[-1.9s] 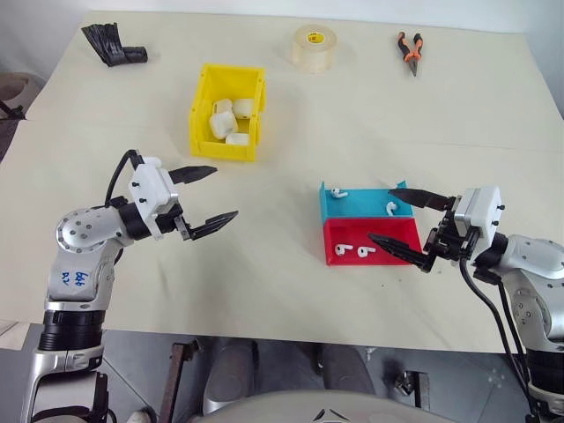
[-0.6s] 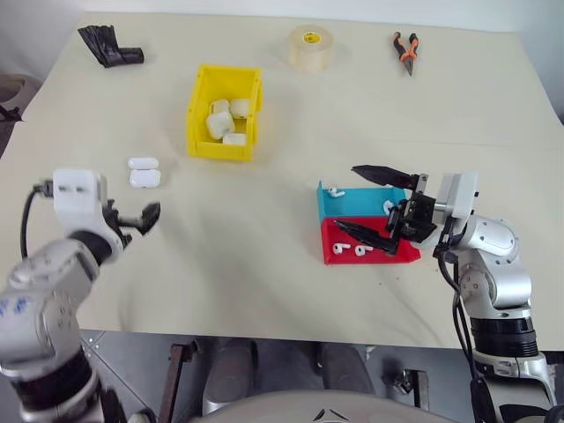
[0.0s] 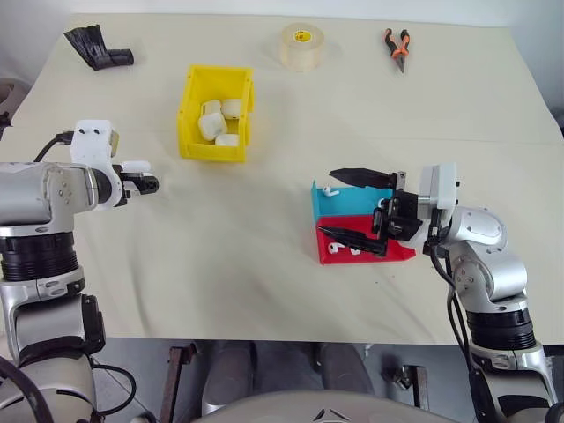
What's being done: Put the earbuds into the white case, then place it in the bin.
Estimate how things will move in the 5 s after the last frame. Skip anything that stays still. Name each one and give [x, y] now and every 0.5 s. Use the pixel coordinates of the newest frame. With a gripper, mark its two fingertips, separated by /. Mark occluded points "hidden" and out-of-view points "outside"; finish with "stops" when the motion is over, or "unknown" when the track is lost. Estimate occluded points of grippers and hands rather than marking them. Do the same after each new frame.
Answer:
white earbud charging case: [137, 174] [137, 174] [137, 174] [153, 164] [194, 164] [303, 211] [321, 232] [321, 227] stops
left gripper: [148, 179]/[158, 183] [149, 174]/[164, 175] [148, 177]/[162, 182] [157, 164]/[177, 174] [188, 160]/[217, 178] [300, 190]/[320, 238] [321, 207]/[332, 260] [319, 205]/[334, 255] [321, 206]/[337, 254] stops
right gripper: [329, 174]/[316, 227] [326, 175]/[313, 230] [326, 177]/[312, 231] [336, 174]/[320, 227] [359, 174]/[340, 225] [445, 193]/[413, 238] [423, 215]/[405, 263] [372, 226]/[368, 275] [363, 236]/[363, 263] [362, 243]/[362, 260] [360, 245]/[361, 259]

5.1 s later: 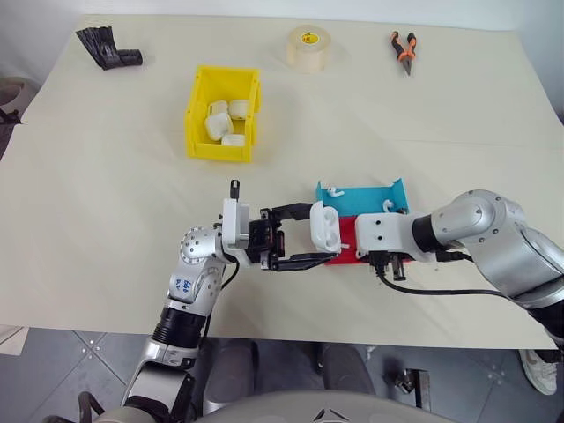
white earbud charging case: [325, 227] [321, 219] [318, 200] [317, 193] [319, 195] [321, 197] [318, 202] [315, 206] [309, 209] [295, 213] [293, 220]
white wireless earbud: [363, 251] [354, 224] [330, 182] [324, 167] [328, 175] [333, 183] [329, 189] [324, 195] [317, 200] [300, 204] [297, 210]
left gripper: [323, 207]/[339, 255] [318, 201]/[334, 248] [314, 186]/[331, 230] [313, 181]/[331, 224] [315, 183]/[332, 227] [316, 185]/[332, 229] [314, 188]/[330, 233] [312, 192]/[327, 237] [307, 194]/[321, 239] [292, 199]/[309, 241] [288, 205]/[307, 247]
right gripper: [360, 246]/[360, 258] [348, 215]/[344, 229] [327, 170]/[318, 185] [323, 154]/[312, 169] [327, 163]/[317, 178] [332, 171]/[323, 187] [330, 175]/[321, 195] [327, 178]/[318, 202] [347, 180]/[333, 219] [406, 181]/[388, 227] [386, 167]/[379, 211]

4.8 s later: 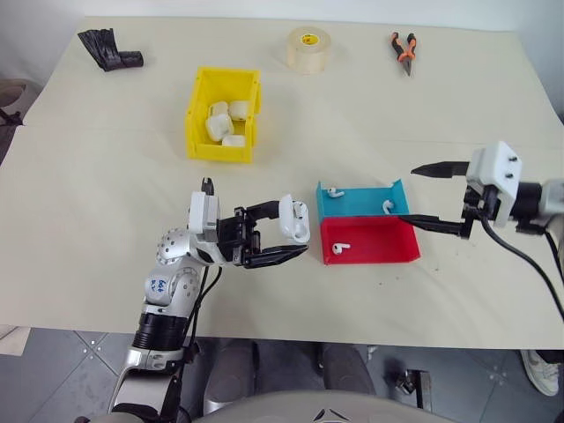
white earbud charging case: [294, 219] [290, 220] [277, 219] [278, 216] [280, 214] [281, 212] [282, 211] [288, 197] [301, 186] [309, 184] [310, 184]
white wireless earbud: [299, 210] [294, 211] [281, 209] [283, 206] [284, 204] [285, 203] [286, 201] [293, 188] [306, 177] [314, 174] [315, 174]
white wireless earbud: [334, 193] [334, 193] [330, 192] [328, 191] [326, 191] [326, 190] [328, 183] [349, 155] [339, 158] [323, 177] [319, 189]
left gripper: [290, 204]/[308, 247] [285, 206]/[305, 247] [272, 206]/[293, 243] [274, 204]/[295, 241] [275, 202]/[297, 238] [275, 200]/[297, 238] [277, 198]/[299, 236] [282, 186]/[304, 224] [295, 176]/[316, 215] [303, 174]/[324, 213] [304, 173]/[325, 212]
right gripper: [411, 172]/[397, 217] [350, 160]/[351, 202] [327, 174]/[330, 209] [324, 178]/[327, 204] [321, 182]/[324, 198] [319, 184]/[322, 197] [321, 180]/[322, 191] [346, 149]/[341, 164] [340, 151]/[331, 166] [324, 171]/[315, 185] [323, 182]/[312, 209]

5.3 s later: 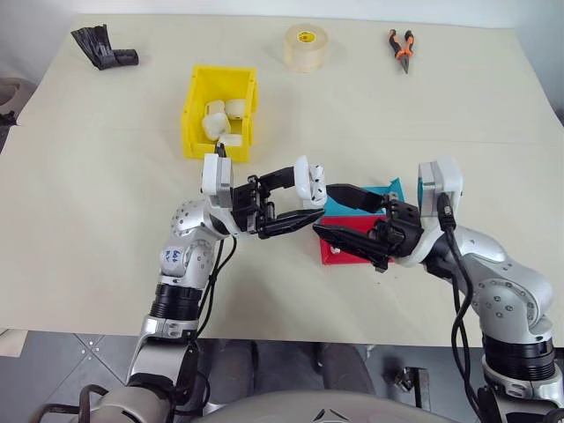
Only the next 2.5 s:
white earbud charging case: [310, 183] [288, 187] [301, 207] [291, 185] [232, 102] [219, 63]
left gripper: [305, 172]/[325, 211] [286, 172]/[295, 209] [300, 191]/[306, 228] [289, 169]/[298, 205] [227, 94]/[248, 115] [211, 58]/[237, 71]
right gripper: [325, 188]/[313, 226] [331, 191]/[326, 211] [311, 201]/[310, 205] [351, 199]/[347, 207] [385, 172]/[361, 203] [398, 158]/[366, 198]

